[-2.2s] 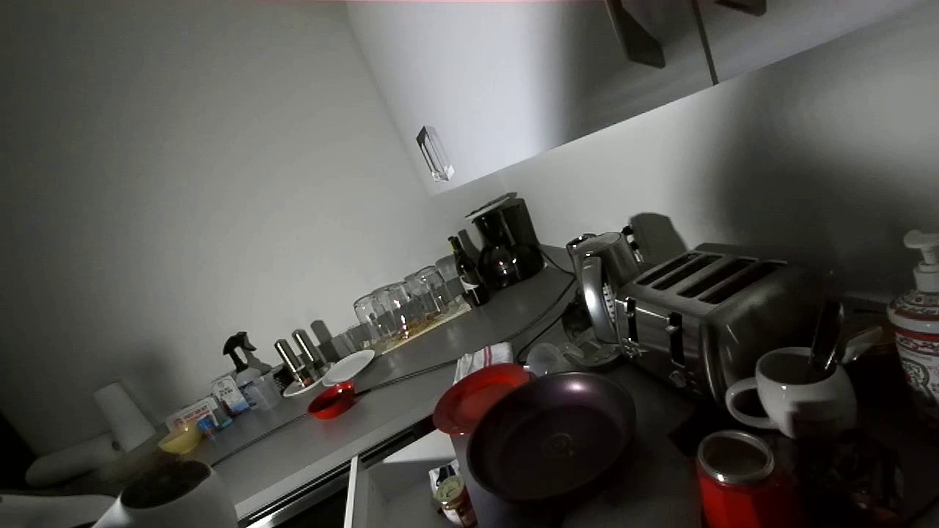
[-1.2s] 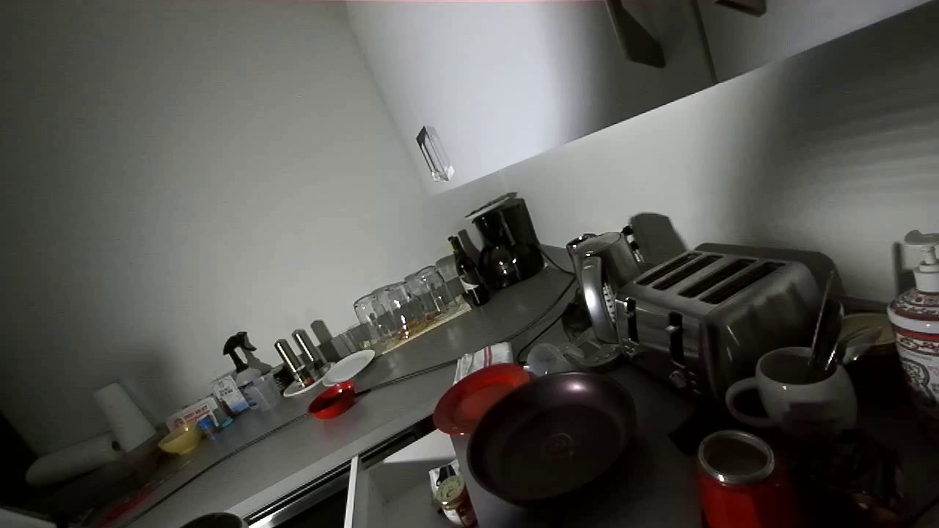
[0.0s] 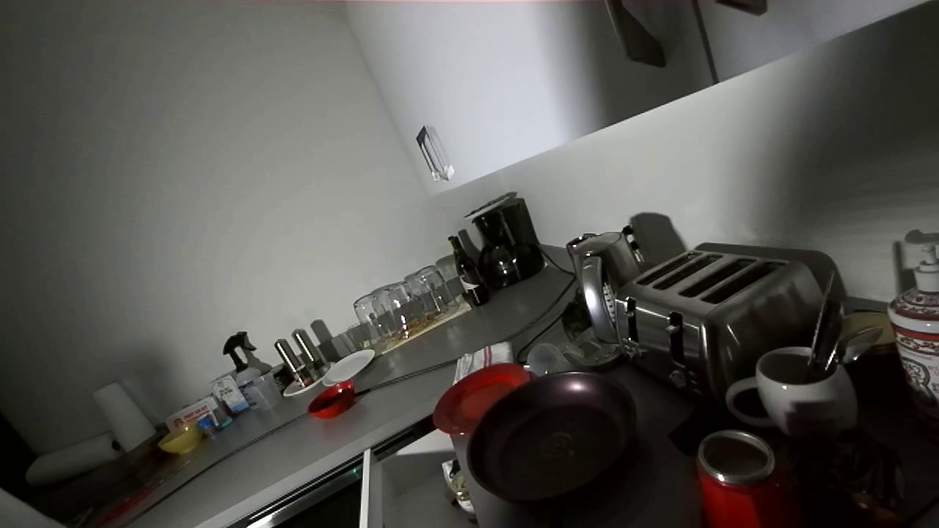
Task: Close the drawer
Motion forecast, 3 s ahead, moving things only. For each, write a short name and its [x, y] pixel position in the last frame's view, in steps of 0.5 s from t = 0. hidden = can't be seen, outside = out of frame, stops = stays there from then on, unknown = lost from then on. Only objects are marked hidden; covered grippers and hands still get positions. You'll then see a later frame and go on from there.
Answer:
white kitchen drawer: [433, 490] [466, 477] hidden hidden hidden hidden hidden

